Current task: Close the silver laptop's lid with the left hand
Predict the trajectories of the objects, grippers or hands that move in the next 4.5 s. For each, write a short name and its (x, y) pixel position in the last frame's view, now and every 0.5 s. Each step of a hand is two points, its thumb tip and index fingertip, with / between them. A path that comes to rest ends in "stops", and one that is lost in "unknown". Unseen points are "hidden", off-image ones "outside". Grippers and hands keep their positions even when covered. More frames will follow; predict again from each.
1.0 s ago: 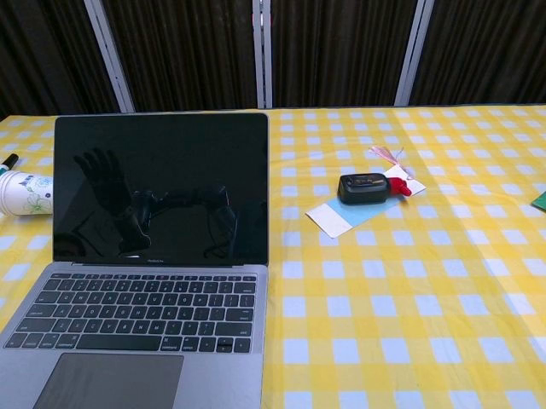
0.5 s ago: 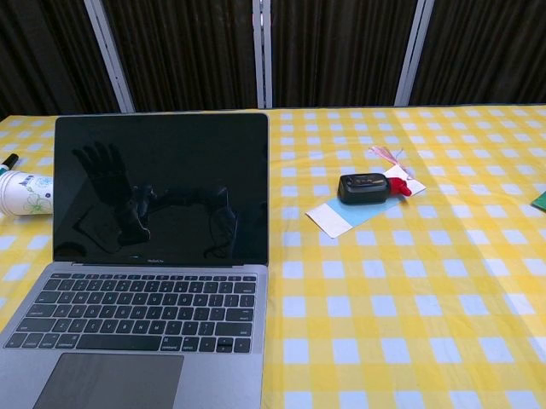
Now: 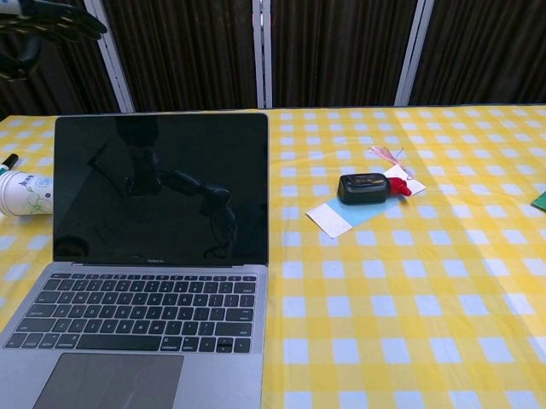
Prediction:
silver laptop: (145, 265) (145, 265) (142, 264) (141, 262) (144, 265) (140, 279) (137, 307) (138, 341) stops
left five-fingered robot hand: (34, 40)/(106, 31) (98, 84)/(145, 97) (96, 88)/(140, 108) (89, 83)/(136, 109) (71, 80)/(126, 111) (41, 104)/(107, 140) (17, 154)/(88, 191) (25, 218)/(96, 258) (66, 310)/(113, 361) (67, 359)/(118, 401)

